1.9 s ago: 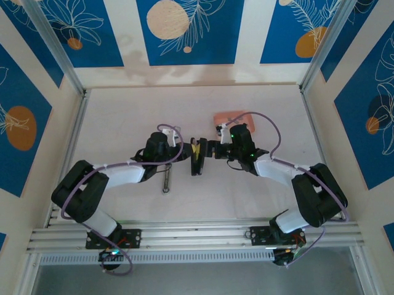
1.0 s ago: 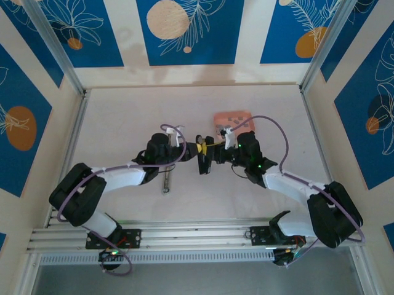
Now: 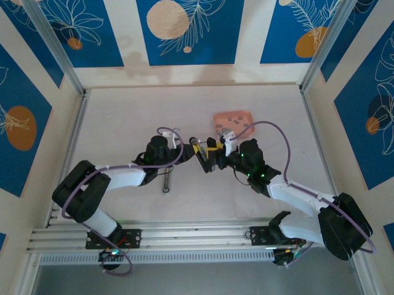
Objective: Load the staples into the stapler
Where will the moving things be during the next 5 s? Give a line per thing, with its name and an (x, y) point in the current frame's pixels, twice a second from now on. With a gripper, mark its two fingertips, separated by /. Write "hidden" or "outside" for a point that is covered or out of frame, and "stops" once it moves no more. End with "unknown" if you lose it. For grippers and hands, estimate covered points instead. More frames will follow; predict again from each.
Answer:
black stapler: (205, 155) (209, 153) (212, 146) (211, 135) (209, 127) (213, 132) (214, 143) (212, 144) (211, 145) (207, 147) (199, 152)
robot's left gripper: (196, 149)/(196, 149) (193, 152)/(196, 151) (198, 156)/(203, 153) (207, 158)/(212, 156) (202, 147)/(210, 149) (197, 143)/(205, 153) (202, 148)/(206, 161) (209, 148)/(212, 158) (212, 148)/(214, 155) (214, 150)/(215, 155) (210, 149)/(212, 152)
robot's right gripper: (207, 149)/(211, 146) (209, 146)/(213, 142) (208, 136)/(212, 132) (203, 116)/(207, 112) (206, 114)/(210, 110) (213, 116)/(216, 112) (211, 132)/(211, 126) (208, 139)/(208, 133) (207, 140)/(206, 134) (206, 139)/(205, 133) (207, 136)/(208, 125)

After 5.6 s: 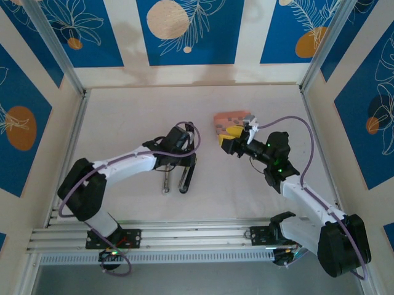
robot's left gripper: (190, 158)/(193, 158) (186, 161)/(189, 161) (182, 162)/(193, 160) (180, 157)/(191, 156) (177, 165)/(189, 163) (182, 173)/(192, 172) (185, 176)/(196, 174) (168, 161)/(180, 158) (150, 168)/(162, 163) (155, 172)/(166, 167) (158, 174)/(169, 169)
robot's right gripper: (219, 136)/(227, 129) (219, 140)/(226, 134) (217, 144)/(224, 137) (218, 150)/(225, 144) (210, 157)/(217, 153) (208, 158)/(216, 154) (204, 156)/(212, 153) (191, 157)/(203, 156) (182, 165)/(194, 163) (186, 164)/(192, 163) (189, 160)/(198, 158)

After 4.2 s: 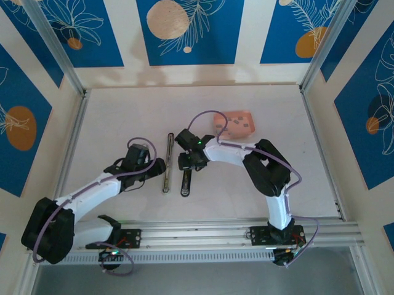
pink tray: (234, 124) (234, 124) (234, 124) (234, 124) (234, 124) (234, 124) (235, 125) (236, 131) (236, 142) (235, 155) (235, 157)
robot's left gripper: (151, 170)/(162, 165) (157, 173)/(168, 169) (157, 171)/(168, 167) (160, 164)/(171, 162) (161, 163)/(172, 161) (161, 163)/(172, 161) (161, 163)/(171, 161) (160, 161)/(171, 159) stops
robot's right gripper: (184, 166)/(194, 164) (189, 160)/(194, 159) (188, 156)/(200, 153) (219, 137)/(229, 127) (227, 140)/(231, 128) (228, 137)/(232, 126) (230, 137)/(232, 133) (229, 136)/(229, 136) (222, 143)/(222, 143) (219, 153)/(220, 153) (223, 148)/(231, 147)

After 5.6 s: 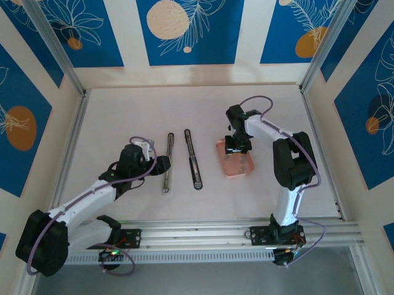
strip of staples: hidden (231, 152) (231, 152) (231, 152) hidden (217, 146) (202, 156) (194, 164) (197, 167) (200, 170) (205, 170)
robot's left gripper: (159, 162)/(169, 160) (159, 163)/(169, 161) (159, 163)/(169, 161) (159, 163)/(169, 161) (160, 161)/(170, 160) (172, 146)/(179, 155) (189, 158)/(191, 173) (193, 161)/(194, 175) (194, 160)/(196, 169) (195, 162)/(196, 168) (205, 166)/(206, 170)
robot's right gripper: (230, 153)/(237, 153) (229, 149)/(235, 149) (229, 149)/(234, 149) (230, 149)/(233, 149) (228, 145)/(230, 145) (219, 147)/(220, 147) (198, 162)/(199, 162) (192, 164)/(193, 164) (191, 163)/(192, 163) (193, 163)/(195, 163) (218, 156)/(222, 157)

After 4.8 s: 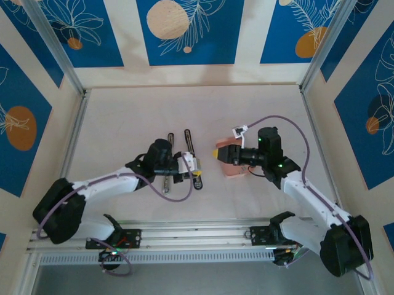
pink tray: (235, 157) (235, 157) (235, 157) (235, 157) (235, 157) (235, 157) (235, 157) (241, 156) (246, 155) stops
strip of staples: (201, 172) (211, 166) stops
robot's left gripper: (200, 166)/(200, 171) (210, 160)/(212, 164) (214, 160)/(215, 164) (213, 163)/(214, 167) (211, 161)/(214, 168) (209, 147)/(215, 157) (179, 147)/(190, 153) (167, 151)/(180, 156) stops
robot's right gripper: (212, 153)/(216, 154) (220, 161)/(225, 162) (224, 161)/(229, 162) (226, 160)/(232, 162) (227, 163)/(232, 164) (227, 162)/(233, 163) (209, 161)/(217, 161) (200, 164)/(209, 162) (214, 161)/(224, 159) (209, 162)/(216, 160) (210, 163)/(214, 162)

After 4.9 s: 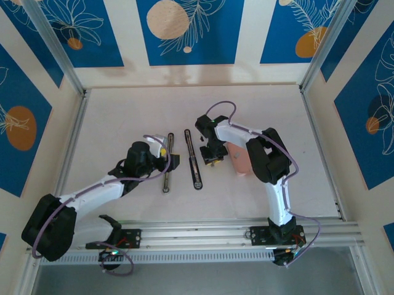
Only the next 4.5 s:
strip of staples: (212, 164) hidden hidden hidden hidden hidden hidden hidden hidden (198, 179)
robot's left gripper: (166, 151)/(178, 155) (165, 151)/(178, 155) (159, 156)/(173, 160) (156, 157)/(170, 161) stops
robot's right gripper: (210, 163)/(215, 162) (211, 162)/(214, 162) (207, 165)/(210, 165) (198, 174)/(201, 174) (195, 174)/(198, 174) (196, 176)/(199, 175) (197, 178)/(200, 177) (197, 179)/(200, 178) (197, 180)/(203, 178) (196, 171)/(206, 170)

